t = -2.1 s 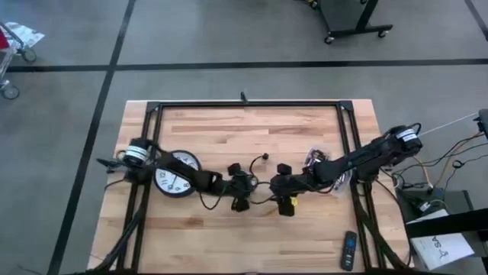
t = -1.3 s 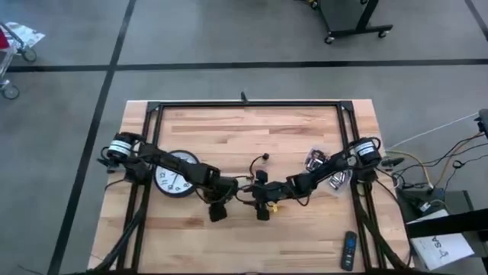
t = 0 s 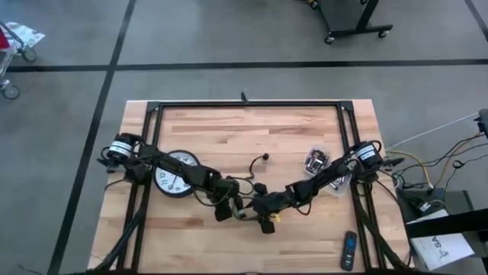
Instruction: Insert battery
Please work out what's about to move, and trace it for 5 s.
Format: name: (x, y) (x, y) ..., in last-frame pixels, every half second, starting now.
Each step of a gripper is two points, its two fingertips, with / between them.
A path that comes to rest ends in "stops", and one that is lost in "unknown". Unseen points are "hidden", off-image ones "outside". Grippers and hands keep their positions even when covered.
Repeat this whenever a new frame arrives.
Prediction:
black flashlight body: (237, 209) (241, 209) (241, 206) (242, 203) (241, 200) (239, 197) (239, 195) (239, 195) (235, 195) hidden hidden
left gripper: (231, 208)/(237, 201) (237, 213)/(239, 204) (238, 211)/(238, 202) (238, 208)/(237, 199) (238, 206)/(236, 196) (236, 202)/(234, 193) (236, 201)/(233, 191) (236, 200)/(233, 191) (233, 200)/(231, 191) (231, 196)/(229, 187) (230, 187)/(229, 178)
right gripper: (262, 216)/(258, 197) (255, 211)/(256, 190) (254, 205)/(255, 185) (253, 200)/(254, 180) (255, 199)/(255, 179) (262, 205)/(260, 184) (264, 207)/(262, 186) (264, 208)/(261, 187) (265, 212)/(263, 192) (264, 216)/(262, 196) (262, 217)/(261, 197)

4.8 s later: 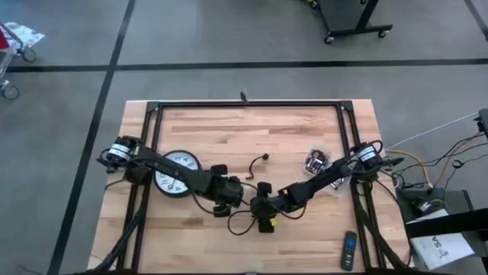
flashlight cap with strap: (257, 163) (257, 163) (257, 163) (257, 163) (257, 163) (257, 163) (254, 158) (253, 149) stops
left gripper: (230, 192)/(229, 183) (230, 179)/(229, 170) (229, 141)/(227, 131) (225, 135)/(223, 127) (221, 160)/(219, 150) (225, 171)/(223, 161) (227, 172)/(225, 163) (230, 174)/(228, 164) (231, 174)/(229, 165) (234, 177)/(231, 168) (234, 179)/(232, 170)
right gripper: (262, 217)/(261, 197) (262, 217)/(261, 197) (258, 217)/(258, 196) (258, 211)/(259, 190) (267, 205)/(268, 184) (269, 184)/(271, 163) (265, 163)/(269, 144) (277, 159)/(283, 141) (303, 169)/(302, 156) (310, 172)/(309, 160) (312, 176)/(311, 162)

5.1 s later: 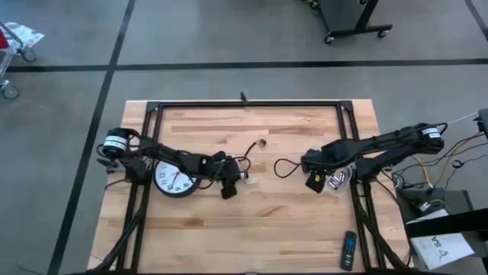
black flashlight body: (238, 175) (239, 176) (238, 172) (237, 162) (240, 146) (244, 135) (248, 128) (253, 123) stops
flashlight cap with strap: (254, 148) (254, 148) (254, 148) (254, 147) (253, 140) (255, 136) (258, 135) (262, 133) stops
right gripper: (313, 176)/(312, 163) (312, 186)/(312, 171) (311, 190)/(313, 177) (310, 192)/(312, 180) (309, 193)/(311, 180) (310, 194)/(312, 180) (310, 194)/(312, 180) (310, 193)/(312, 180) (317, 189)/(320, 176) (326, 184)/(328, 172) (327, 180)/(328, 170)

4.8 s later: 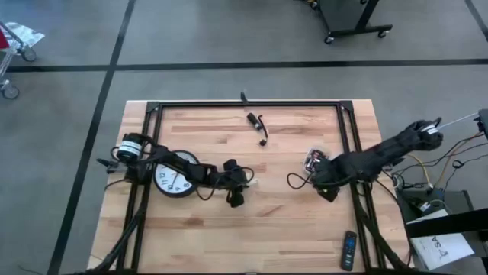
clear plastic battery container: (327, 170) (326, 170) (319, 167) (311, 164) (308, 165) stops
right gripper: (328, 183)/(329, 172) (326, 176)/(326, 168) (317, 175)/(317, 168) (308, 173)/(308, 167) (307, 176)/(307, 165) (307, 180)/(307, 166) (306, 182)/(307, 170) (305, 183)/(307, 173) stops

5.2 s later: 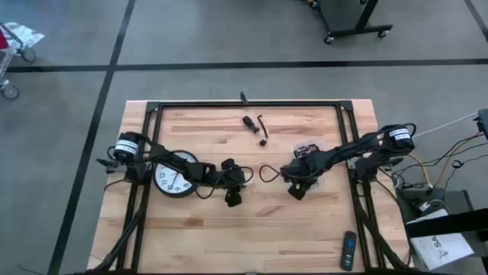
right gripper: (303, 182)/(307, 176) (297, 182)/(301, 172) (277, 188)/(275, 171) (265, 189)/(262, 171) (269, 186)/(265, 169) (277, 186)/(274, 167) (271, 194)/(270, 175) (265, 202)/(265, 183) (262, 206)/(262, 187) stops

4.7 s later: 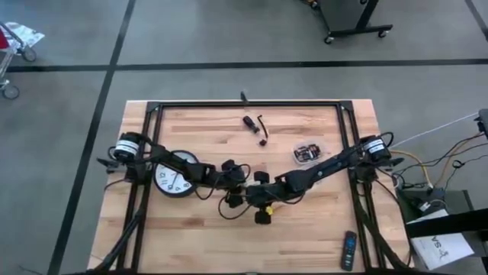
right gripper: (260, 208)/(259, 188) (262, 208)/(260, 187) (260, 208)/(260, 188) (249, 214)/(253, 195) (246, 219)/(253, 201) (247, 221)/(253, 202) (252, 219)/(255, 200) (268, 209)/(268, 188) (271, 196)/(268, 175) (268, 193)/(265, 172) (265, 192)/(261, 172)

